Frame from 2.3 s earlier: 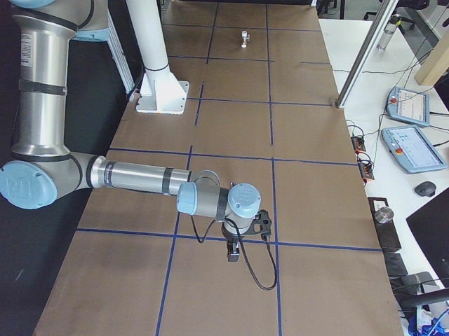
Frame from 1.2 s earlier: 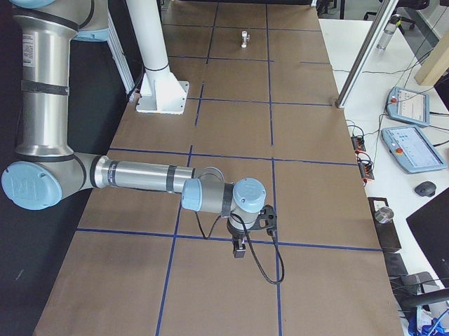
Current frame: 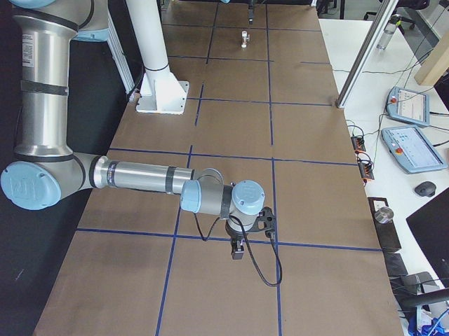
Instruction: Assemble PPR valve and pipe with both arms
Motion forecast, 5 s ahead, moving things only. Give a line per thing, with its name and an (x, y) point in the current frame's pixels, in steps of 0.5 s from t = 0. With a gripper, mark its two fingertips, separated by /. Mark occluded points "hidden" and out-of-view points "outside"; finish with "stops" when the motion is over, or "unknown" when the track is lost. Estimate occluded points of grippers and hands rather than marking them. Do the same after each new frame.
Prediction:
white PPR valve: (245, 39) (245, 39) (245, 39) (245, 39) (245, 38) (244, 42) (241, 48) (245, 72) (246, 83) (245, 88) (244, 92)
robot's left gripper: (253, 19)/(251, 25) (249, 27)/(248, 34) (246, 30)/(244, 36) (245, 32)/(244, 37) (245, 33)/(245, 35) (246, 30)/(246, 32) (241, 41)/(242, 43) (243, 65)/(244, 68) (248, 82)/(249, 86) (245, 86)/(246, 90) (245, 86)/(245, 90)

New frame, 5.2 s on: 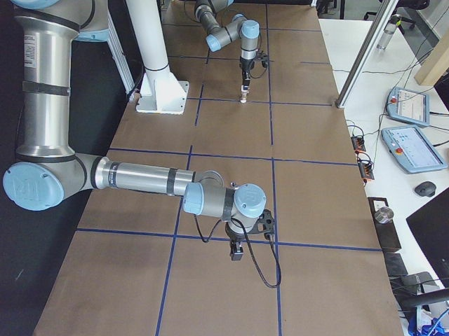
robot's left gripper: (245, 86)/(245, 90) (245, 84)/(246, 90) (246, 77)/(247, 87) (250, 57)/(248, 65) (260, 25)/(255, 32) outside/(254, 5) outside stops
robot's right gripper: (231, 229)/(233, 254) (231, 228)/(233, 253) (231, 228)/(233, 253) (231, 228)/(234, 252) (236, 224)/(240, 248) (246, 209)/(251, 232) (249, 190)/(255, 212) (250, 174)/(252, 194) (239, 175)/(241, 193) (236, 176)/(237, 193) (235, 178)/(236, 192)

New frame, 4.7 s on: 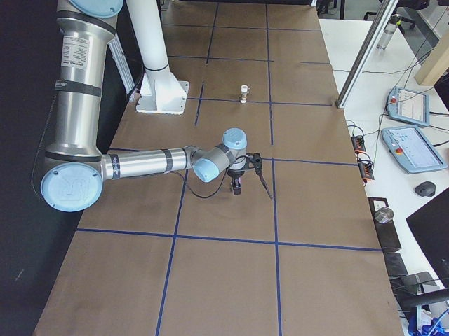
small metal pipe fitting: (234, 188) (234, 188) (236, 180) (242, 156) (249, 132) (249, 114) (249, 97) (249, 80) (247, 81) stops
robot's right gripper: (235, 177)/(237, 193) (235, 180)/(236, 191) (234, 183)/(235, 188) (237, 167)/(238, 173) (250, 126)/(249, 131) (252, 90)/(249, 94) (255, 75)/(252, 78) (251, 76)/(247, 78) (250, 77)/(246, 79) stops

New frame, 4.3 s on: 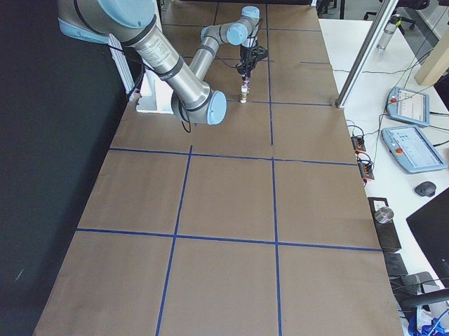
robot's right gripper: (248, 78)/(244, 80) (247, 79)/(243, 81) (247, 80)/(243, 82) (246, 80)/(242, 82) (245, 82)/(242, 84) (245, 83)/(241, 85) (246, 82)/(239, 86) (250, 78)/(240, 85) (261, 89)/(255, 97) (274, 120)/(273, 132) (257, 170)/(262, 190)

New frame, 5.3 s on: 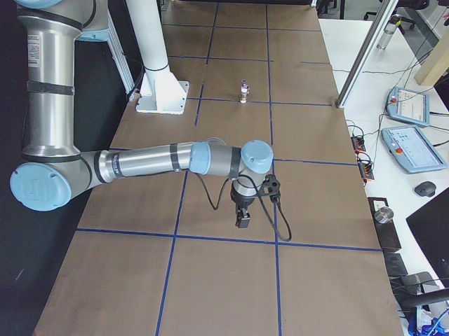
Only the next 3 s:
robot's right gripper: (234, 201)/(238, 224) (216, 218)/(218, 243) stops

